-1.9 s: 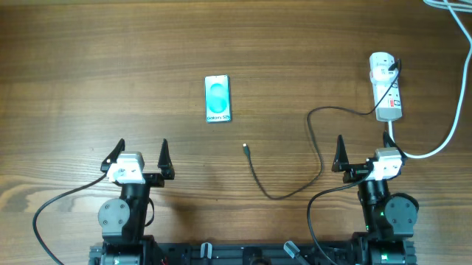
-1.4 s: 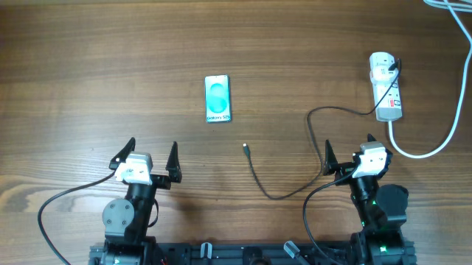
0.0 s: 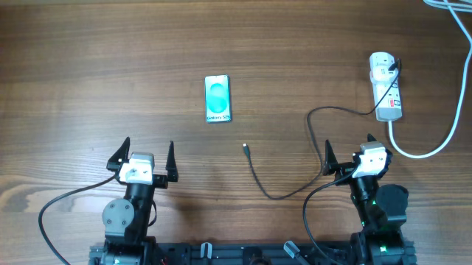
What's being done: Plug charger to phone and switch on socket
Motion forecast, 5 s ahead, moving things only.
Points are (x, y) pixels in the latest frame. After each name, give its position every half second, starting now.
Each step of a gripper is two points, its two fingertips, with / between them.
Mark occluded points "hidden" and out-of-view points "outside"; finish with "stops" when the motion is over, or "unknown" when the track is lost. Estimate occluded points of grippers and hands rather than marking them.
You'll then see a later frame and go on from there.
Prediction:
robot's left gripper: (130, 138)/(170, 143) (136, 141)/(175, 148) (112, 105)/(160, 100) (167, 99)/(175, 96) (191, 100)/(191, 100) (175, 105)/(213, 92) (184, 126)/(217, 113) (187, 106)/(222, 95) (205, 98)/(238, 91) (206, 99)/(238, 98) (205, 103)/(233, 102)

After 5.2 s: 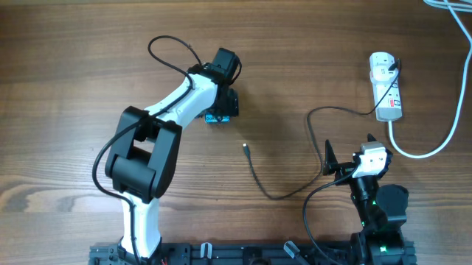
phone with turquoise screen: (218, 99) (215, 118) (214, 123) (219, 138) (223, 141) (223, 141) (222, 137) (212, 133) (213, 133) (216, 130) (222, 121)
robot's left gripper: (206, 113)/(231, 112) (189, 160)/(223, 159) (201, 125)/(233, 125) (207, 134)/(238, 133) (214, 121)/(246, 122) (210, 127)/(242, 132) (211, 129)/(235, 130) (198, 133)/(231, 131) (203, 133)/(228, 131) (206, 130)/(227, 129) (210, 118)/(231, 116)

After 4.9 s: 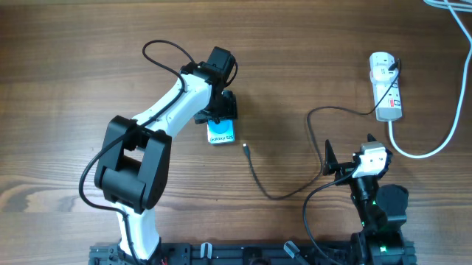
phone with turquoise screen: (219, 119) (233, 126) (232, 124) (233, 123) (236, 123) (237, 123) (238, 123) (239, 124) stops
robot's left gripper: (210, 118)/(231, 116) (221, 126)/(242, 122) (226, 127)/(246, 120) (224, 125)/(244, 118) (228, 126)/(247, 118) (229, 126)/(248, 118) (229, 126)/(248, 118) (229, 126)/(248, 118) (230, 127)/(249, 118) stops
robot's right gripper: (328, 141)/(367, 135) (328, 141)/(367, 135) (328, 141)/(367, 135) (322, 140)/(353, 138) (312, 139)/(331, 147) (281, 135)/(299, 136) (229, 133)/(245, 132) (230, 123)/(242, 125) (248, 131)/(262, 130) (245, 136)/(255, 136) (248, 133)/(251, 134)

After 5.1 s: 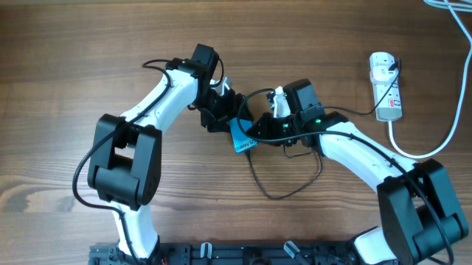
phone with turquoise screen: (240, 126) (236, 102) (228, 81) (225, 70) (223, 81) (218, 114) (241, 165) (258, 181) stops
robot's left gripper: (233, 129)/(251, 120) (239, 112)/(261, 99) (239, 71)/(239, 65) (237, 66)/(236, 62) (233, 65)/(233, 63) (226, 89)/(226, 88) (253, 167)/(254, 167) (264, 181)/(264, 180) stops
robot's right gripper: (248, 134)/(250, 134) (241, 114)/(242, 115) (235, 93)/(236, 94) (236, 80)/(237, 80) (229, 90)/(230, 90) (254, 87)/(269, 98) (280, 96)/(302, 113) stops

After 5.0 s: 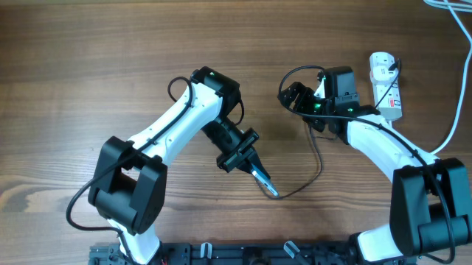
phone with turquoise screen: (262, 180) (251, 140) (225, 112) (206, 94) (204, 97) (204, 96) (204, 96) (205, 96) (210, 96) (218, 98) (223, 99)
black charger cable: (313, 144) (313, 144) (313, 144) (313, 144) (313, 144) (313, 144) (313, 143) (307, 142) (300, 141) stops
robot's left gripper: (267, 179)/(267, 179) (256, 138)/(256, 138) (206, 75)/(207, 75) (211, 92)/(211, 92) (208, 91)/(209, 91) (207, 91)/(208, 91) (207, 91)/(208, 91) (207, 91)/(208, 90) (221, 92)/(221, 92) (225, 89)/(226, 89) (235, 93)/(236, 93)
robot's right gripper: (280, 96)/(303, 112) (280, 96)/(303, 112) (280, 96)/(303, 112) (280, 96)/(303, 112) (254, 137)/(260, 138) (241, 154)/(250, 153) (246, 156)/(252, 155) (239, 160)/(240, 160) (227, 166)/(227, 166) (233, 149)/(233, 149) (229, 149)/(229, 149)

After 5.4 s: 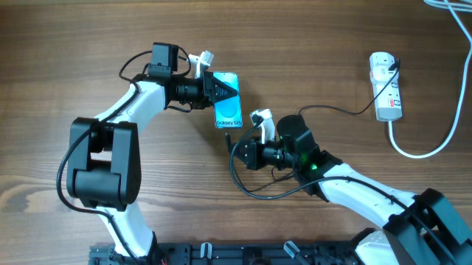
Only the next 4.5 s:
phone with turquoise screen: (227, 100) (228, 100) (229, 100) (229, 100) (229, 100) (229, 101) (229, 101) (235, 104) stops
robot's left gripper: (235, 94)/(236, 94) (236, 94)/(236, 94) (237, 94)/(237, 94) (237, 94)/(237, 94) (237, 93)/(237, 93) (238, 94)/(238, 94) (238, 94)/(238, 94) (244, 97)/(244, 97) stops
robot's right gripper: (230, 147)/(230, 147) (233, 143)/(233, 143) (232, 144)/(232, 144) (232, 143)/(232, 143) (233, 141)/(233, 141) (237, 122)/(237, 123) (239, 128)/(250, 128) (226, 149)/(241, 149) (226, 144)/(233, 145) (230, 147)/(231, 148)

